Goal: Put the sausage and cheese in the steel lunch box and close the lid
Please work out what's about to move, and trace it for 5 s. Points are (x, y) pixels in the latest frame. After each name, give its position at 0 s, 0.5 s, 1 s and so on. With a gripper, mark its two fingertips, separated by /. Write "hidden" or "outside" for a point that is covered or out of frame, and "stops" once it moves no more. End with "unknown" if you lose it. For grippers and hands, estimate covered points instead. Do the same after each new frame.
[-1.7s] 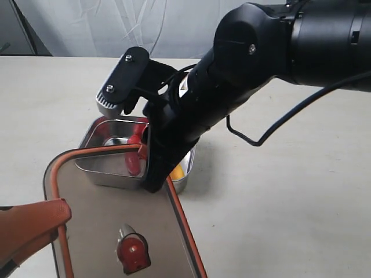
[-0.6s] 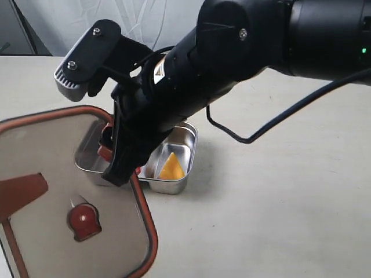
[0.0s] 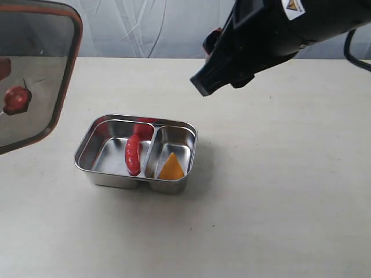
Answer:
tinted lid with orange valve: (7, 78) (113, 71) (128, 86) (124, 103) (127, 114) (130, 126) (132, 131) (133, 136) (135, 141) (137, 145) (136, 149)
robot's left gripper: (1, 57)/(11, 64) (105, 60)/(110, 71) (140, 83)/(141, 92) (131, 97)/(132, 105) (147, 106)/(147, 114) (150, 126)/(150, 134) (150, 136)/(150, 144) (151, 144)/(151, 164) (146, 138)/(148, 167) (146, 142)/(150, 175) (138, 147)/(145, 180)
robot's right gripper: (212, 67)/(247, 37) (314, 20)/outside (334, 17)/outside (337, 12)/outside (337, 12)/outside (335, 16)/outside (334, 16)/outside (334, 16)/outside (334, 16)/outside (331, 50)/outside (330, 50)/outside

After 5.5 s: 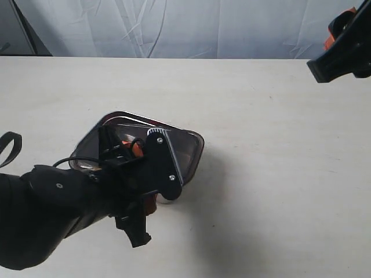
robot's left gripper: (142, 158)/(152, 192) (138, 157)/(147, 189) (88, 111)/(88, 112) (50, 70)/(50, 70) (31, 63)/(31, 63) (57, 80)/(57, 80) (114, 143)/(114, 143) (51, 185)/(52, 185) (48, 201)/(48, 202) (49, 197)/(50, 197) (50, 196)/(50, 196)
robot's right gripper: (330, 50)/outside (323, 48)/outside (284, 111)/(284, 110) (242, 158)/(243, 158) (229, 165)/(230, 165) (225, 162)/(225, 162) (220, 158)/(220, 158) (197, 226)/(197, 226) (191, 237)/(191, 237) (180, 220)/(180, 220) (172, 210)/(172, 209)

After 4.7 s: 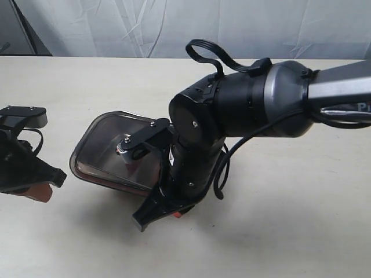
tinted lid with orange valve: (138, 156) (139, 151) (138, 149) (137, 146) stops
robot's left gripper: (50, 196)/(50, 196) (50, 196)/(50, 196) (50, 195)/(50, 195) (50, 194)/(50, 194) (51, 194)/(51, 194) (52, 193)/(53, 193) (52, 193)/(53, 193) (77, 138)/(77, 138) (90, 109)/(90, 109) (95, 138)/(95, 138) (95, 142)/(95, 142)
robot's right gripper: (175, 213)/(175, 213) (171, 209)/(171, 208) (173, 206)/(173, 206) (170, 197)/(170, 197) (171, 189)/(171, 189) (172, 187)/(172, 187) (185, 194)/(185, 194) (195, 142)/(195, 142) (184, 97)/(185, 97) (177, 150)/(177, 150) (174, 157)/(174, 157)

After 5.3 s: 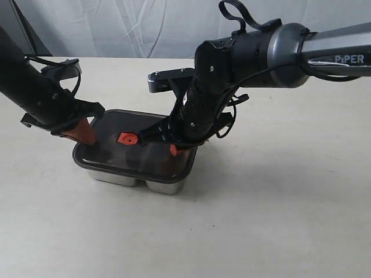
robot's left gripper: (93, 144)/(93, 144) (61, 43)/(61, 43) outside outside outside outside outside outside outside outside outside
robot's right gripper: (175, 159)/(175, 159) (174, 90)/(174, 90) (183, 91)/(183, 91) (199, 158)/(199, 158) (247, 64)/(248, 64) outside outside outside outside stops

